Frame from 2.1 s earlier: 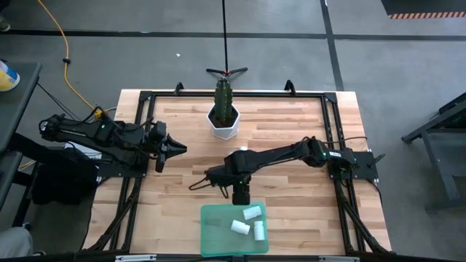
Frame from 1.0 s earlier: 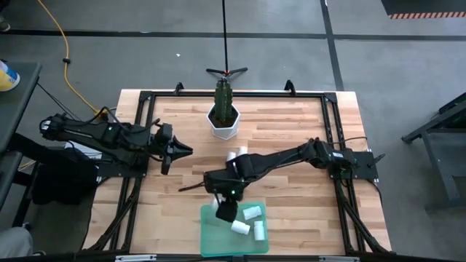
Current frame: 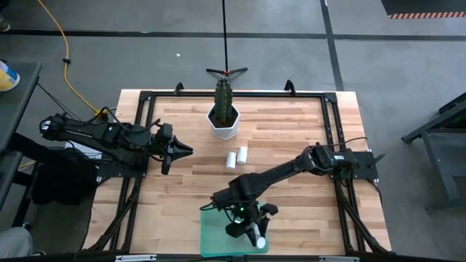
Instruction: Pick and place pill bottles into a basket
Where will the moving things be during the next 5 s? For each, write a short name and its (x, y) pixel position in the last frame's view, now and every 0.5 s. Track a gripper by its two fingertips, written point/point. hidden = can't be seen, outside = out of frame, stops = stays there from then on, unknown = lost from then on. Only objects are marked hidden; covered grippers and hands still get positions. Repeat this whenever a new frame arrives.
white pill bottle: (258, 236) (254, 237) (253, 235) (254, 237) (255, 240) (246, 243) (239, 243) (238, 240) stops
robot's right gripper: (256, 246)/(263, 242) (251, 246)/(258, 243) (250, 243)/(257, 240) (254, 248)/(260, 244) (253, 251)/(262, 246) (252, 250)/(260, 245) (248, 248)/(257, 241) (227, 230)/(234, 221) (222, 194)/(229, 185) (233, 157)/(242, 149) (241, 146)/(251, 142)

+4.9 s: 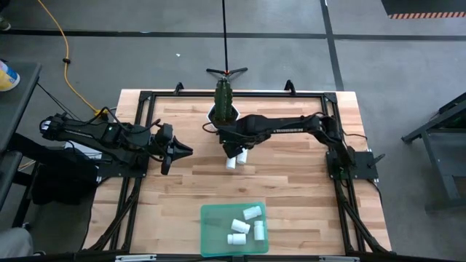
white pill bottle: (242, 155) (242, 155) (242, 155) (242, 155) (242, 155) (243, 157) (243, 160) (244, 164) hidden hidden hidden
robot's right gripper: (240, 148)/(250, 142) (239, 151)/(250, 150) (238, 153)/(249, 152) (239, 149)/(251, 148) (239, 152)/(251, 151) (240, 152)/(251, 150) (239, 151)/(247, 150) (239, 156)/(245, 155) (239, 167)/(245, 165) (229, 159)/(235, 157) (208, 164)/(213, 158)

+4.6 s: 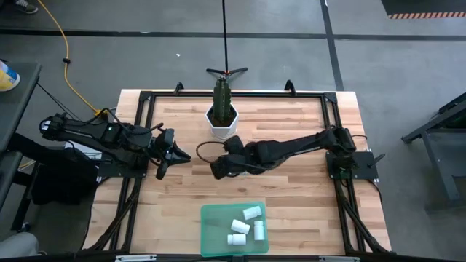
white pill bottle: hidden hidden (241, 213) (234, 217) (223, 223) (216, 218) (214, 213) (209, 215) (210, 219) (210, 221) (214, 225)
robot's left gripper: (190, 157)/(189, 161) (193, 154)/(192, 158) (194, 148)/(194, 151) (199, 149)/(199, 152) (194, 153)/(192, 157) (183, 148)/(181, 152) stops
robot's right gripper: (224, 159)/(230, 156) (207, 168)/(212, 161) (225, 202)/(228, 194) (234, 218)/(238, 210) (217, 224)/(221, 218) (210, 218)/(215, 212) (208, 212)/(213, 207) (202, 212)/(207, 207) (204, 219)/(208, 213) (202, 222)/(208, 214) (199, 227)/(207, 216)

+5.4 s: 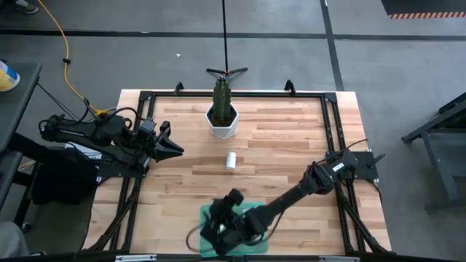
robot's right gripper: (201, 212)/(210, 200) (212, 191)/(223, 185) (222, 172)/(233, 168) (220, 161)/(233, 156) (222, 161)/(237, 157) (222, 153)/(237, 151) (222, 155)/(237, 153) (222, 157)/(237, 155) (225, 157)/(235, 156) (221, 159)/(227, 158) (213, 174)/(219, 172)

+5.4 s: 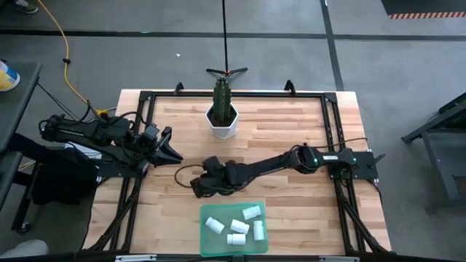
white pill bottle: (214, 226) hidden hidden hidden (214, 226) (215, 223) (217, 219) (217, 215) hidden hidden (218, 215)
white pill bottle: hidden hidden (210, 209) (213, 218) (212, 229) (211, 232) (211, 231) (213, 237) (215, 241) stops
robot's left gripper: (183, 158)/(180, 162) (183, 158)/(180, 162) (183, 160)/(181, 164) (183, 160)/(181, 164) (183, 160)/(181, 164) (183, 160)/(181, 164) (183, 160)/(181, 164) (183, 160)/(181, 164) (182, 161)/(180, 165) (182, 160)/(180, 164) (172, 141)/(170, 146)
robot's right gripper: (205, 175)/(211, 172) (204, 187)/(210, 183) (204, 207)/(210, 202) (207, 216)/(212, 210) (208, 229)/(212, 222) (204, 232)/(209, 226) (204, 228)/(209, 223) (207, 241)/(213, 231) (198, 241)/(204, 230) (198, 210)/(206, 197) (235, 160)/(242, 150)

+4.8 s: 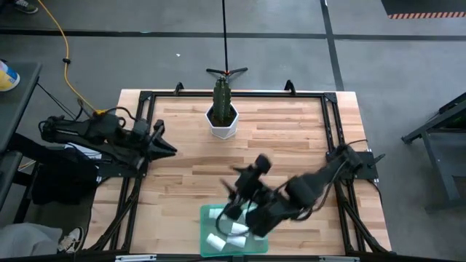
robot's left gripper: (178, 150)/(176, 155) (168, 127)/(167, 132) (167, 119)/(167, 124) (167, 117)/(168, 122) (148, 119)/(148, 124) (158, 134)/(157, 139) (165, 151)/(163, 156) (168, 144)/(167, 148) (169, 143)/(168, 148) (174, 143)/(173, 147) (178, 151)/(177, 155)
robot's right gripper: (219, 180)/(227, 169) (259, 132)/(264, 126) (312, 102)/(312, 101) (315, 117)/(315, 117) (311, 121)/(311, 121) (310, 121)/(310, 121) (309, 122)/(309, 122) (303, 131)/(303, 131) (305, 131)/(305, 131) (301, 134)/(301, 134) (296, 138)/(296, 138)

